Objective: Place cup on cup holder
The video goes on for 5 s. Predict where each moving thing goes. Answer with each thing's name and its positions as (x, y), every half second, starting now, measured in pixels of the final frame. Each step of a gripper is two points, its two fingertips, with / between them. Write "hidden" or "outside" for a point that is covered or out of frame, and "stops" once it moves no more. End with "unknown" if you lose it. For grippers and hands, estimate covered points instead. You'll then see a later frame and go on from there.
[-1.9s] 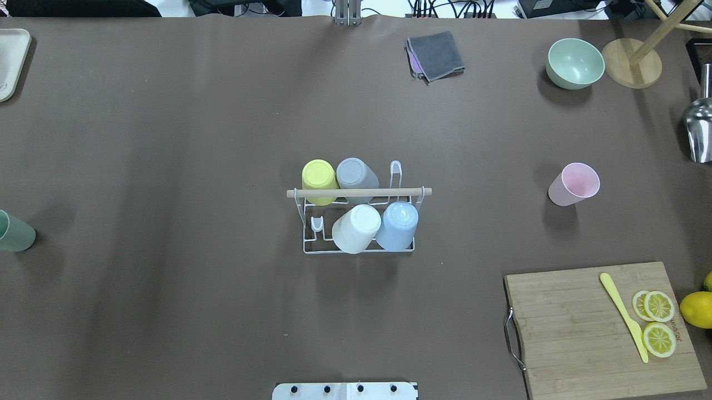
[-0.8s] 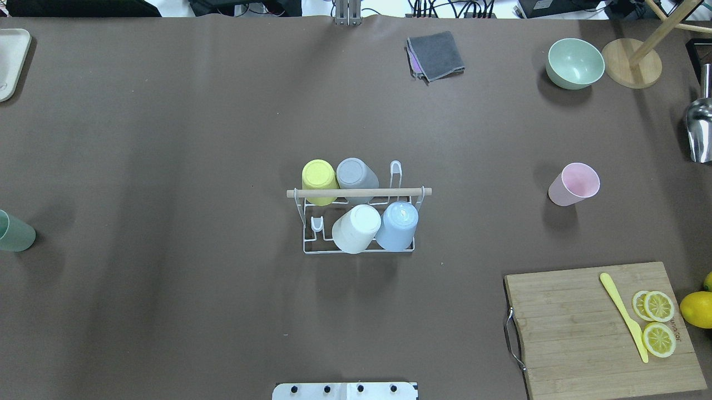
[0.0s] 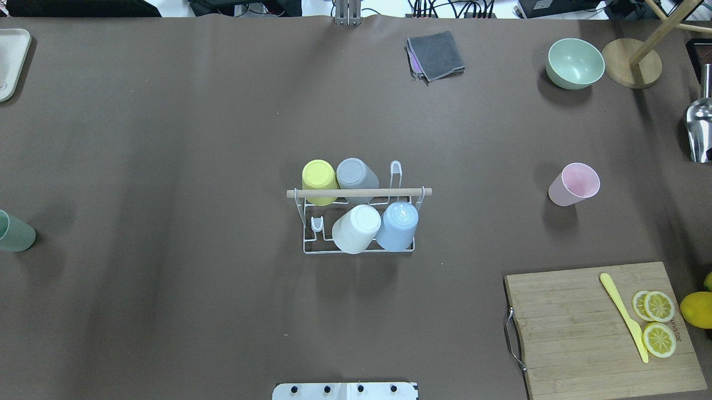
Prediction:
robot's left gripper: outside outside outside outside outside outside/(22, 159) outside/(28, 172) (1, 184)/(37, 192) (10, 203)/(46, 210) (11, 211)/(44, 219) (5, 219)/(40, 227)
robot's right gripper: (709, 156)/outside (664, 159)/(705, 165) (626, 152)/(667, 157) (596, 146)/(637, 150) (580, 138)/(620, 141) (564, 139)/(605, 142) (555, 149)/(594, 152) (552, 155)/(591, 157) (551, 159)/(590, 160) (553, 167)/(591, 166) (549, 171)/(587, 171)

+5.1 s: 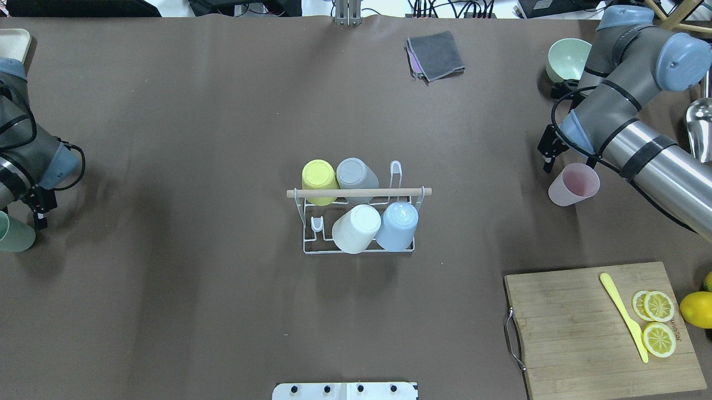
pink cup: (574, 184) (574, 184) (574, 184) (575, 185) (575, 186) (574, 187) (579, 179) (586, 166) (592, 153) (587, 140) (593, 133)
robot's left gripper: (3, 222)/(39, 229) (0, 228)/(36, 235) outside/(30, 242) outside/(30, 244) outside/(27, 247) outside/(25, 248) outside/(24, 250) outside/(19, 250) outside/(7, 240) outside outside
robot's right gripper: (547, 172)/(585, 173) (547, 179)/(585, 180) (547, 185)/(584, 186) (547, 191)/(583, 192) (547, 194)/(579, 195) (549, 196)/(576, 197) (553, 188)/(580, 189) (561, 175)/(586, 175) (564, 160)/(586, 158) (559, 147)/(577, 144) (566, 139)/(580, 137)

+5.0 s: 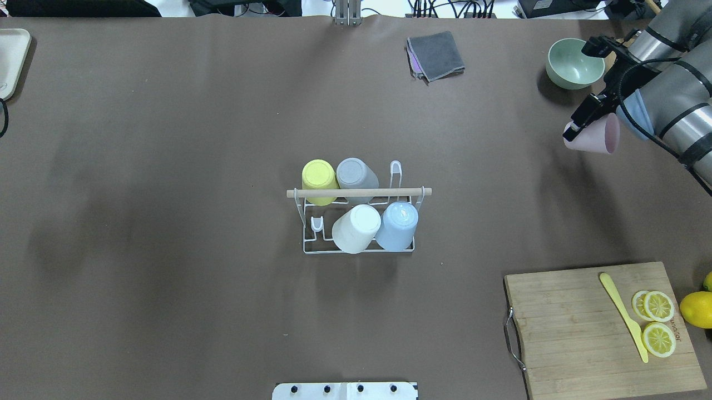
pink cup: (593, 133) (583, 136) (587, 127) (615, 107) (628, 106) (632, 114) (628, 113) (635, 121) (640, 127) (635, 124) (613, 120)
green cup: hidden hidden hidden hidden hidden hidden (4, 124) (48, 121) (110, 120) (163, 125) (202, 139)
robot's left gripper: outside outside outside outside outside outside outside (46, 110)/(73, 122) (118, 94)/(139, 101) (173, 93)/(190, 102) (218, 131)/(235, 151)
robot's right gripper: (566, 139)/(580, 137) (557, 142)/(568, 138) (558, 133)/(566, 126) (595, 111)/(600, 100) (604, 112)/(607, 98) (610, 121)/(611, 104) (606, 119)/(604, 102) (614, 128)/(601, 115) (645, 138)/(614, 130) (654, 128)/(608, 123) (630, 120)/(578, 116)

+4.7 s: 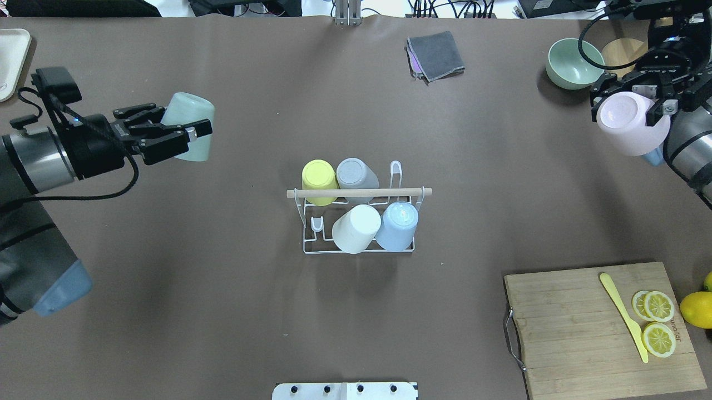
pink cup: (632, 123) (597, 117) (562, 111) (536, 100) (503, 115) (491, 113) (482, 108) (460, 102) (441, 99) (422, 98) (409, 107)
green cup: (187, 127) (216, 150) (245, 173) (262, 186) (277, 192) (290, 192) (301, 192) (307, 201) (311, 206) stops
robot's left gripper: (194, 110)/(210, 124) (235, 149)/(253, 173) (253, 153)/(271, 179) (266, 162)/(286, 189) (280, 168)/(302, 196) (297, 169)/(319, 196) (305, 168)/(327, 196) (311, 179)/(333, 207) (314, 186)/(335, 214) stops
robot's right gripper: (643, 123)/(593, 119) (619, 121)/(566, 115) (584, 115)/(536, 103) (561, 97)/(515, 82) (525, 114)/(481, 99) (516, 110)/(476, 86) (506, 116)/(470, 89) (480, 108)/(445, 81) (456, 101)/(423, 74) (429, 100)/(401, 74) (415, 110)/(389, 86)

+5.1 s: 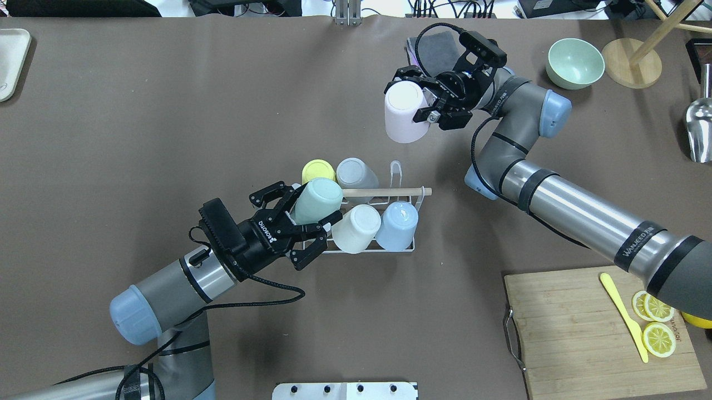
pink cup: (406, 112) (402, 137) (397, 147) (396, 158) (397, 169) (397, 178) stops
green cup: (316, 207) (316, 205) (316, 204) (317, 205) (318, 206) (319, 209) (318, 219) (316, 228) stops
robot's left gripper: (318, 184)/(340, 212) (318, 182)/(340, 211) (318, 182)/(340, 211) (319, 183)/(341, 212) (319, 184)/(341, 213) (320, 184)/(342, 214) (312, 182)/(342, 221) (309, 172)/(339, 212) (285, 123)/(320, 166) (254, 54)/(294, 95) (206, 19)/(246, 58)
robot's right gripper: (413, 117)/(387, 92) (409, 143)/(383, 120) (402, 155)/(377, 131) (401, 157)/(375, 134) (405, 156)/(374, 128) (412, 150)/(377, 118) (435, 122)/(396, 92) (475, 124)/(428, 98) (518, 149)/(461, 131) (555, 185)/(497, 176) (545, 184)/(515, 180)

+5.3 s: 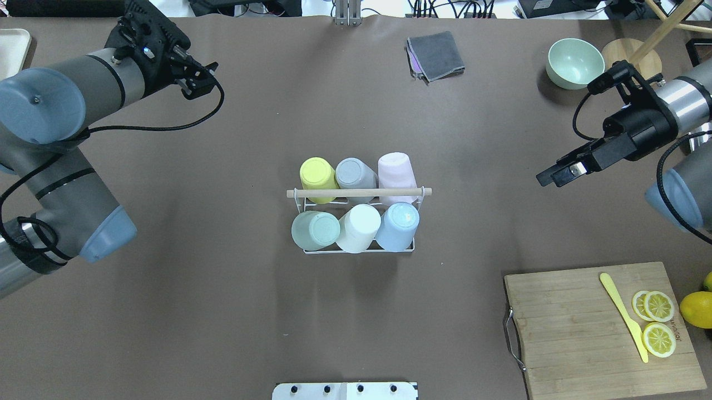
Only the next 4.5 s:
robot's left gripper: (171, 30)/(210, 66) (86, 54)/(127, 84) outside/(42, 93) outside outside outside outside outside stops
robot's right gripper: (550, 184)/(537, 183) (577, 194)/(583, 201) (606, 204)/(623, 214) (650, 217)/(686, 222) (683, 217)/outside (703, 219)/outside outside outside outside outside

